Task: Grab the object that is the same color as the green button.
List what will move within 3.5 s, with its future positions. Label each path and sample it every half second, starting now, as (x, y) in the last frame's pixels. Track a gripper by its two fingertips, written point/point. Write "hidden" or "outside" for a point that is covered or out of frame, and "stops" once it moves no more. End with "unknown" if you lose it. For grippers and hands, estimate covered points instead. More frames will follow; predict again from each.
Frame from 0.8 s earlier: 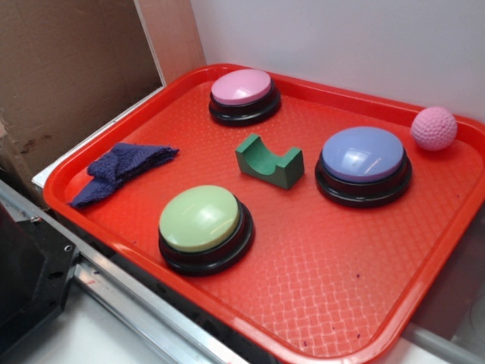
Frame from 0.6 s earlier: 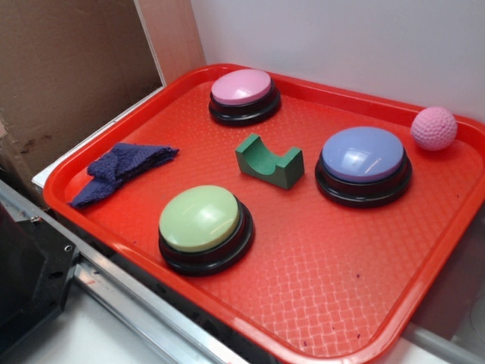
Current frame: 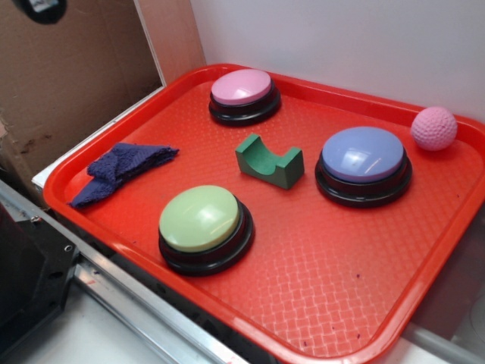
green arch block: (270, 162) (270, 162) (270, 162) (271, 163) (272, 164) (275, 165) (278, 165) (283, 162)
robot's right gripper: outside/(62, 12) (151, 23)/(140, 50) (214, 67)/(190, 102) (248, 110)/(225, 146) (261, 136)/(240, 170) (267, 140)/(246, 174) (272, 141)/(256, 168) (266, 140)/(254, 166)

